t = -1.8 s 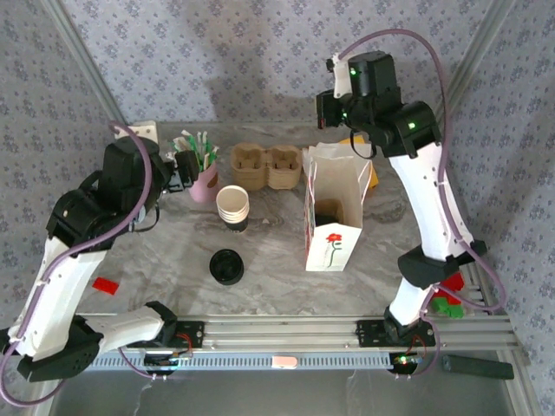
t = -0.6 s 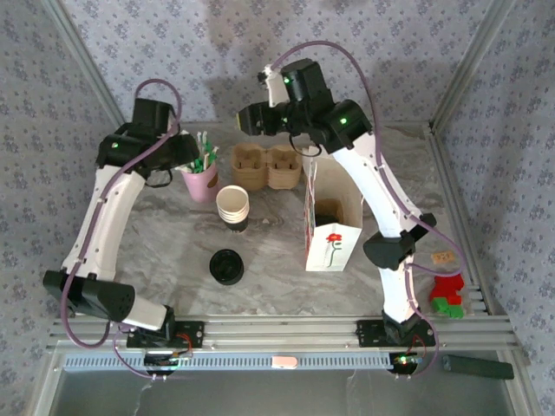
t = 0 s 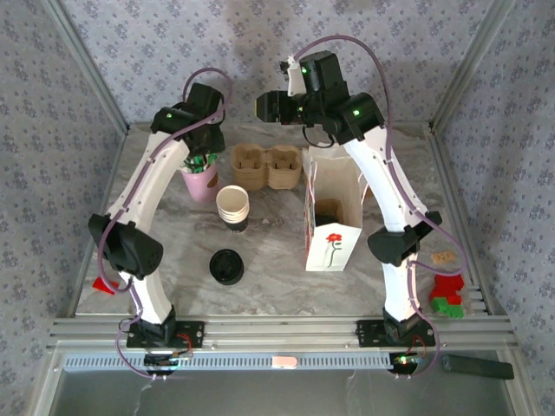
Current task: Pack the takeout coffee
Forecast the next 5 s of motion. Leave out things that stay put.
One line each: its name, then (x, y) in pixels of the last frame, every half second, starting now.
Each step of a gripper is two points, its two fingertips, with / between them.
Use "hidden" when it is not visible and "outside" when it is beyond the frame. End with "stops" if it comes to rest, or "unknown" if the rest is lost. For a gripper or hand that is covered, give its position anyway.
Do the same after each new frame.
robot's left gripper: (199, 147)/(212, 144) (200, 150)/(211, 149) (201, 151)/(209, 150) (200, 153)/(206, 153) (202, 153)/(204, 153) (201, 146)/(203, 146) (198, 146)/(205, 146) (201, 149)/(207, 149) (202, 150)/(206, 149) stops
robot's right gripper: (259, 107)/(276, 108) (263, 108)/(280, 109) (268, 109)/(285, 110) (268, 109)/(286, 110) (268, 109)/(286, 110) (268, 109)/(286, 110) (269, 110)/(287, 110) (271, 112)/(289, 113) stops

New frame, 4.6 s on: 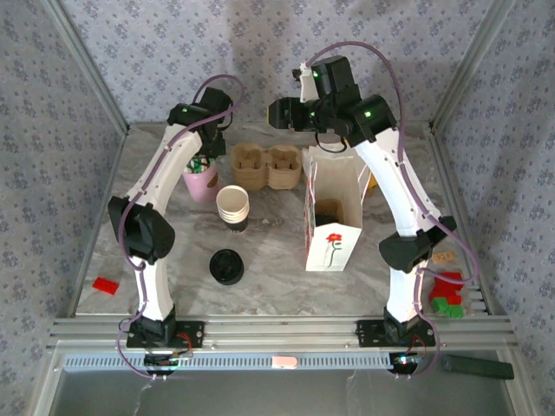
brown stick packet: (202, 162) (202, 164) (203, 166) (204, 163) (204, 160) (204, 157) (208, 152) (216, 144) (223, 137) stops
robot's left gripper: (200, 152)/(205, 152) (199, 156)/(204, 156) (201, 157)/(203, 157) (202, 145)/(202, 145) (198, 146)/(202, 146) (201, 145)/(201, 145) (200, 121)/(200, 121) (184, 103)/(184, 103) (205, 119)/(205, 119) (210, 136)/(210, 136) (212, 134)/(212, 134)
robot's right gripper: (272, 115)/(290, 116) (273, 114)/(292, 115) (273, 114)/(292, 115) (273, 114)/(291, 115) (272, 115)/(291, 116) (274, 117)/(293, 117) (276, 114)/(295, 113) (267, 123)/(283, 113) (247, 174)/(256, 144) (228, 159)/(235, 134) (222, 149)/(223, 145)

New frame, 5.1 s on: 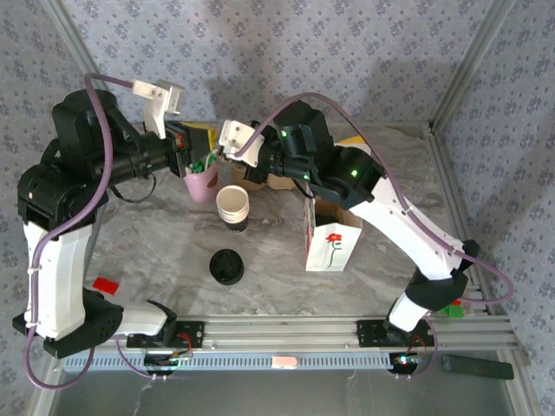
brown stick packet: (226, 140) (249, 136) (336, 115) hidden hidden hidden hidden hidden hidden hidden hidden
robot's left gripper: (213, 133)/(213, 133) (173, 122)/(200, 128) (180, 124)/(206, 128) (185, 128)/(211, 132) (195, 132)/(224, 135) (217, 134)/(249, 133) (228, 138)/(261, 135) (255, 142)/(289, 146) (259, 140)/(294, 145) (265, 136)/(300, 142) (265, 135)/(300, 141)
robot's right gripper: (223, 148)/(224, 147) (254, 143)/(255, 140) (332, 129)/(336, 128) (331, 143)/(341, 140) (336, 129)/(355, 124) (397, 137)/(410, 150) (370, 166)/(385, 180) (359, 168)/(374, 181) (352, 174)/(369, 186) stops

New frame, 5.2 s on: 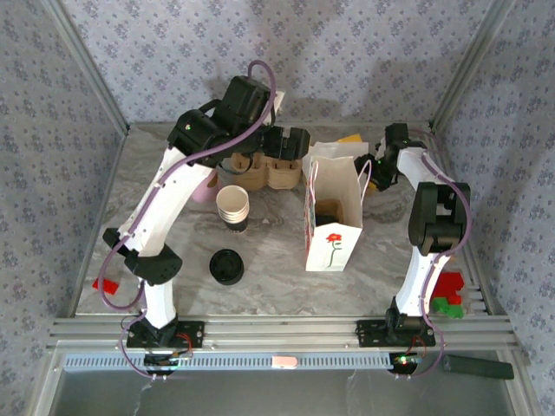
robot's left gripper: (265, 136)/(301, 142) (267, 137)/(302, 144) (268, 135)/(304, 142) (268, 131)/(304, 140) (267, 134)/(302, 143) (269, 133)/(305, 141) (269, 134)/(305, 142) (270, 134)/(305, 142) (271, 135)/(307, 143) (275, 137)/(310, 146) (279, 138)/(315, 149)
robot's right gripper: (353, 175)/(368, 184) (350, 179)/(366, 189) (355, 175)/(371, 184) (366, 160)/(382, 171) (363, 150)/(378, 160) (361, 146)/(375, 155) (360, 148)/(373, 156) (362, 153)/(371, 158) (367, 158)/(367, 158) (364, 144)/(365, 144) (373, 147)/(373, 147)

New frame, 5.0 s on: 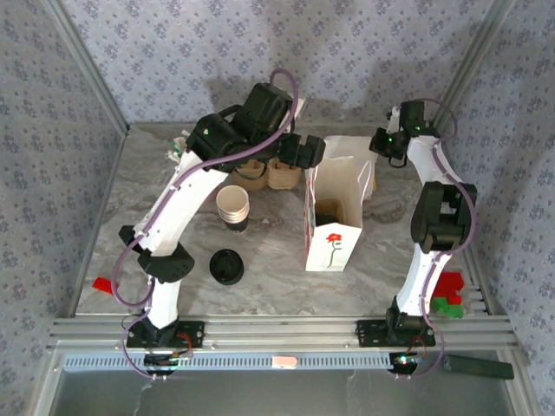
white paper napkin: (349, 165) (349, 168) (349, 169) (349, 169) (349, 169) (348, 169) (347, 168) (346, 162) (351, 138) (358, 106) (356, 85)
robot's left gripper: (279, 138)/(315, 149) (283, 136)/(319, 146) (283, 137)/(319, 147) (283, 137)/(319, 147) (283, 137)/(319, 147) (283, 138)/(319, 147) (284, 139)/(320, 150) (286, 140)/(321, 150) (270, 125)/(309, 135) (255, 114)/(296, 123) (243, 106)/(285, 111)
robot's right gripper: (373, 147)/(373, 147) (373, 155)/(381, 159) (373, 152)/(386, 160) (369, 155)/(380, 163) (372, 152)/(377, 156) (372, 150)/(375, 151) (368, 152)/(373, 155) (365, 154)/(366, 154) (362, 113)/(362, 113) (371, 78)/(371, 78) (371, 57)/(371, 57)

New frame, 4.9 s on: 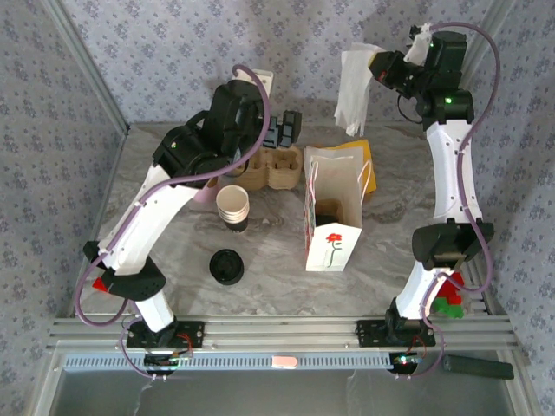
white paper napkin: (356, 88) (356, 73) (344, 76) (315, 87) (296, 106) (291, 127) (282, 137) (285, 139) (287, 136) (288, 133) (290, 131)
robot's left gripper: (247, 107)/(289, 114) (246, 107)/(284, 106) (255, 114)/(292, 115) (235, 118)/(265, 114) (242, 127)/(263, 143) (233, 126)/(249, 148) (243, 125)/(255, 146) (264, 131)/(268, 153) (266, 135)/(269, 153) (268, 138)/(270, 144) (268, 139)/(268, 139)
robot's right gripper: (371, 61)/(371, 61) (371, 42)/(371, 42) (356, 43)/(356, 43) (334, 56)/(334, 56) (312, 79)/(312, 79) (310, 98)/(310, 98) (303, 105)/(303, 105) (303, 108)/(303, 108) (310, 103)/(310, 103) (313, 103)/(313, 103) (319, 97)/(319, 97)

